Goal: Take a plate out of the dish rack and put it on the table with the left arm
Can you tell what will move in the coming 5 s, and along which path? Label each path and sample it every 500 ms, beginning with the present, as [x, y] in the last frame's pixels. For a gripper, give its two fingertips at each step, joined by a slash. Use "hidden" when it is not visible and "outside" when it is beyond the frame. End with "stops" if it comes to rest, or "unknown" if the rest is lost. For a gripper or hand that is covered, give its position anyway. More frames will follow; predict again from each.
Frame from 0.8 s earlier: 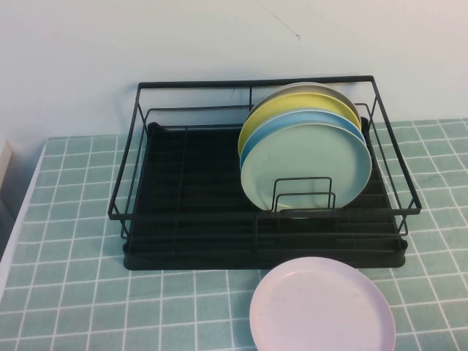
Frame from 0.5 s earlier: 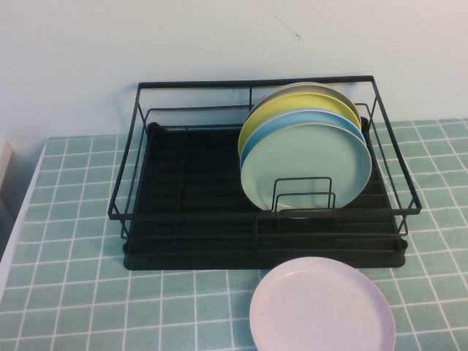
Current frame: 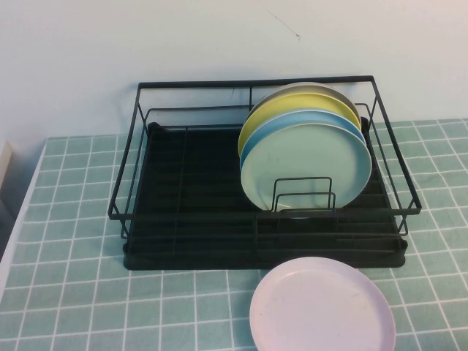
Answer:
pale green plate: [306, 170] [306, 170] [306, 170] [306, 170] [306, 170] [306, 170] [306, 170] [308, 171] [326, 140] [354, 99] [354, 215]
robot's left gripper: outside outside outside outside outside [31, 186]/[31, 186] [171, 137]/[181, 140] [264, 132]/[281, 138] [276, 146]/[283, 149] [306, 68]/[311, 69] [297, 222]/[302, 223]

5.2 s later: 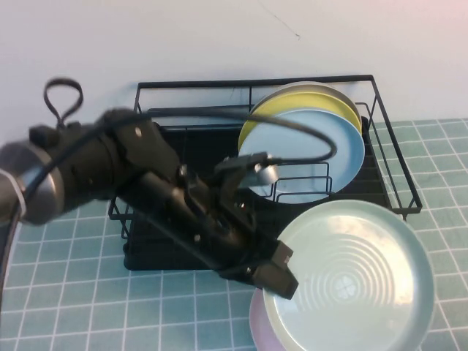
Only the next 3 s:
pale green plate: [349, 281] [322, 301] [323, 312] stops
robot's left gripper: [294, 280]/[300, 281] [277, 296]/[292, 296] [204, 176]/[207, 177] [94, 182]/[95, 182] outside [40, 319]/[40, 319] [4, 343]/[4, 343]

